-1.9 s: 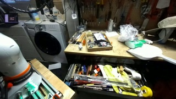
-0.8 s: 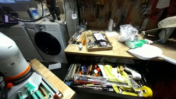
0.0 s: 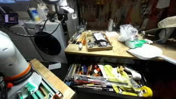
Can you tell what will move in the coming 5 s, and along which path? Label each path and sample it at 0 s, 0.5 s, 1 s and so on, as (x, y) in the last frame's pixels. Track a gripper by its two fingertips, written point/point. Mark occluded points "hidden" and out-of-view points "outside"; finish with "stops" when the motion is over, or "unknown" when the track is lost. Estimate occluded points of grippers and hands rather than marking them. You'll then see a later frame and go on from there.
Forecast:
gripper: (66, 35)/(64, 31) (67, 37)/(66, 33) (73, 44)/(73, 39) (78, 48)/(78, 42) (79, 48)/(79, 43) (80, 48)/(80, 42) (80, 49)/(80, 44) (80, 49)/(80, 44) (81, 48)/(81, 44) stops

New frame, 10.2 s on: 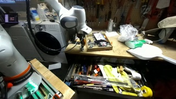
gripper: (83, 47)/(82, 45) (82, 47)/(82, 45) (82, 46)/(81, 44) (82, 46)/(81, 44) (83, 47)/(81, 43) (83, 47)/(81, 42) (81, 48)/(79, 42) (81, 49)/(79, 42) stops

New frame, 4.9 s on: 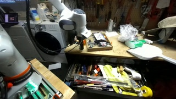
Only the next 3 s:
gripper: (82, 50)/(80, 43) (82, 49)/(81, 43) (83, 47)/(82, 44) (83, 48)/(81, 42) (85, 45)/(81, 40) (89, 38)/(83, 35) (81, 30)/(74, 27)

